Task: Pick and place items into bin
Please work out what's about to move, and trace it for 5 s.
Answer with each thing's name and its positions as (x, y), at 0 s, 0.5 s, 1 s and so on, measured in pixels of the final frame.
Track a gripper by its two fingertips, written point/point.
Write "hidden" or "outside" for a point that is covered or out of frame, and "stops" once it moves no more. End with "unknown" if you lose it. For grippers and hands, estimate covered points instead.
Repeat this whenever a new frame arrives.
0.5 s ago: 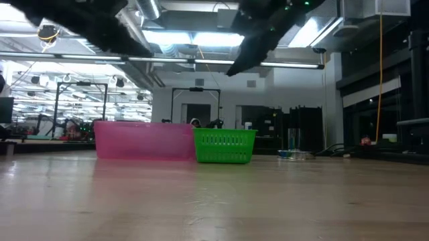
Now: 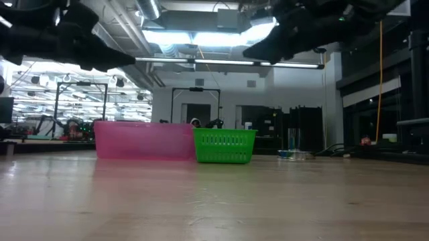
robot's left gripper: (136, 60)/(136, 60) (125, 52)/(124, 52) (123, 54)/(123, 53) (119, 59)/(119, 59) stops
robot's right gripper: (241, 59)/(241, 59) (254, 56)/(254, 57) (256, 46)/(256, 46) (258, 44)/(258, 44) (269, 46)/(269, 46) (325, 34)/(325, 34) (358, 37)/(358, 37) (366, 33)/(366, 33) (360, 35)/(360, 35) stops

